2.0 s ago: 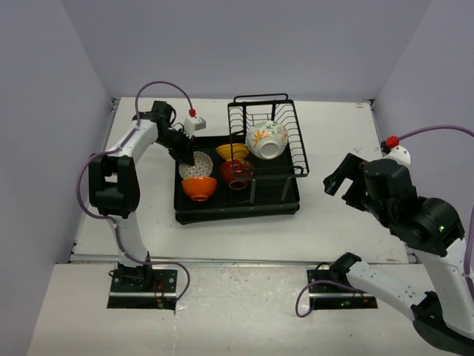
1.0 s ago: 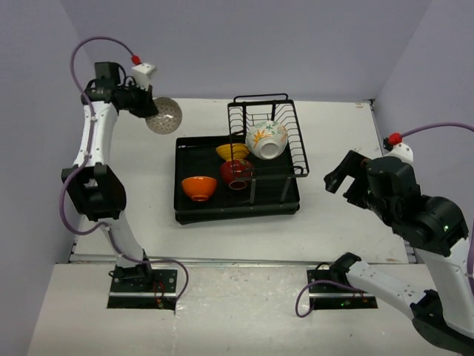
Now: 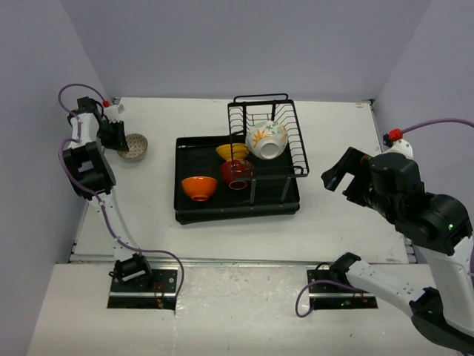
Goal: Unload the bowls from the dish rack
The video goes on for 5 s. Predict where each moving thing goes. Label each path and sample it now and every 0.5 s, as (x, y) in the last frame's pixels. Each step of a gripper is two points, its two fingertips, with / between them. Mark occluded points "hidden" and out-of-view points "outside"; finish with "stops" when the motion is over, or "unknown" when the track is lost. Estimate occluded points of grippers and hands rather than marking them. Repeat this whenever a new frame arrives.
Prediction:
robot's left gripper: (124, 150)/(128, 150) (105, 136)/(120, 136) (138, 106)/(147, 119) (168, 120)/(173, 129) (191, 155)/(194, 164) (192, 174)/(195, 182) (195, 179)/(197, 186) (201, 184)/(201, 187) (205, 184)/(205, 186) (205, 182)/(206, 184) (210, 163)/(210, 163)
robot's right gripper: (324, 174)/(353, 186) (323, 176)/(352, 188) (322, 177)/(350, 190) (318, 179)/(347, 192) (319, 186)/(347, 198) (324, 188)/(351, 200) (325, 190)/(352, 202) (325, 190)/(352, 202) (322, 189)/(350, 201) stops

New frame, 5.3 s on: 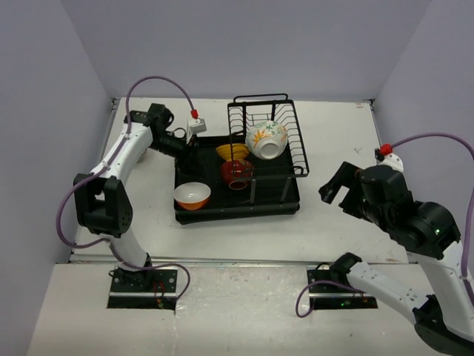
robot's left gripper: (205, 170)/(207, 177) (190, 169)/(197, 180) (186, 176)/(194, 189) (191, 188)/(198, 202) (195, 193)/(201, 205) (196, 193)/(202, 201) (188, 179)/(197, 190) (178, 165)/(189, 177) (183, 165)/(191, 174) (190, 164)/(192, 165) (190, 163)/(190, 163)
robot's right gripper: (321, 189)/(350, 201) (321, 192)/(349, 204) (324, 194)/(351, 207) (324, 196)/(352, 208) (328, 198)/(355, 210) (329, 197)/(356, 210) (328, 199)/(355, 212) (328, 200)/(355, 213) (330, 203)/(356, 215) (326, 202)/(352, 214) (322, 199)/(348, 211)

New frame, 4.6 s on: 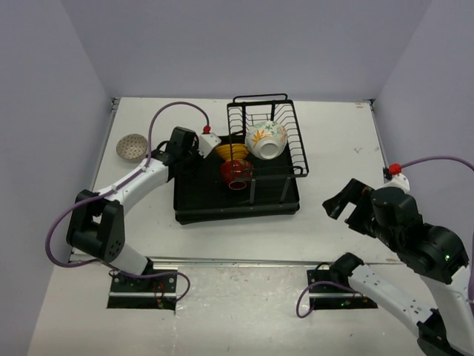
robot's left gripper: (190, 164)/(191, 164) (190, 159)/(190, 160) (182, 128)/(182, 128) (144, 163)/(144, 163) (136, 186)/(136, 186) (128, 193)/(128, 193) (123, 191)/(131, 194) (118, 169)/(136, 176) (126, 134)/(145, 139) (183, 111)/(194, 124) (198, 111)/(207, 126)
robot's right gripper: (325, 202)/(351, 214) (321, 198)/(348, 210) (318, 194)/(346, 204) (319, 194)/(346, 204) (314, 194)/(342, 204) (312, 194)/(340, 203) (315, 195)/(342, 204) (321, 175)/(353, 181) (313, 120)/(347, 123) (281, 123)/(307, 124) (269, 120)/(291, 115)

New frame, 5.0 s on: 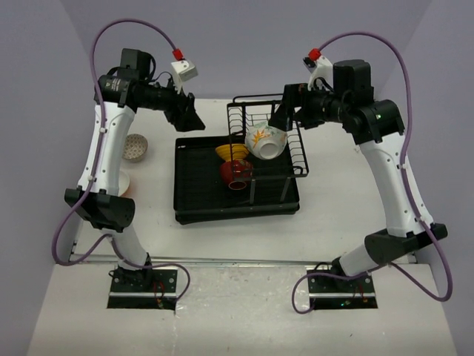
white floral bowl: (267, 139) (267, 139) (267, 139) (267, 139) (267, 140) (269, 149) (267, 146) (265, 140) (269, 116) (323, 124) (355, 173)
robot's left gripper: (197, 112)/(206, 126) (202, 102)/(210, 122) (240, 124)/(239, 141) (250, 133)/(248, 149) (261, 148)/(258, 162) (263, 150)/(260, 162) (262, 150)/(261, 161) (250, 125)/(256, 141) (204, 105)/(221, 119) (177, 100)/(199, 115) (161, 117)/(183, 128)
robot's right gripper: (271, 122)/(293, 117) (270, 114)/(287, 108) (265, 128)/(277, 123) (265, 132)/(275, 126) (265, 135)/(274, 131) (264, 144)/(269, 140) (264, 148)/(264, 148) (259, 141)/(259, 141) (263, 115)/(263, 115) (317, 114)/(317, 114) (337, 172)/(338, 172)

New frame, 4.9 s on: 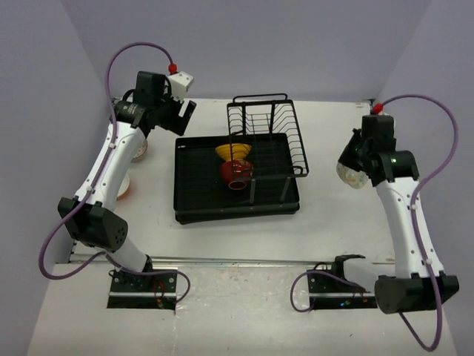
white floral bowl: (353, 171) (360, 178) (367, 184) stops
robot's left gripper: (163, 114)/(186, 126) (160, 116)/(182, 128) (170, 125)/(190, 136) (189, 129)/(205, 140) (192, 135)/(202, 152) (204, 139)/(209, 157) (209, 135)/(208, 151) (211, 143)/(211, 159) (220, 139)/(222, 154) (225, 140)/(226, 152) (232, 145)/(232, 151)
robot's right gripper: (343, 158)/(343, 158) (344, 174)/(345, 174) (356, 176)/(357, 176) (352, 179)/(362, 182) (350, 169)/(364, 175) (351, 153)/(367, 162) (358, 170)/(375, 181) (360, 168)/(377, 180) (358, 169)/(374, 182) stops

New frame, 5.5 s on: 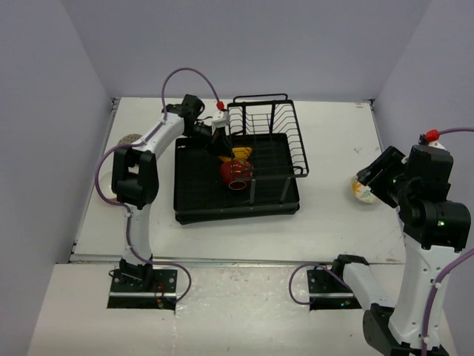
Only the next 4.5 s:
yellow bowl: (235, 155) (233, 153) (228, 148) (230, 150) (233, 151) (233, 151) (233, 151) (232, 152) (231, 158) (230, 151)
robot's left gripper: (235, 155)/(235, 156) (234, 150)/(234, 151) (231, 140)/(231, 140) (229, 139)/(229, 139) (213, 136)/(216, 139) (211, 134)/(216, 139) (215, 138)/(220, 143) (219, 150)/(223, 155) (224, 152)/(224, 153) (224, 148)/(224, 148)

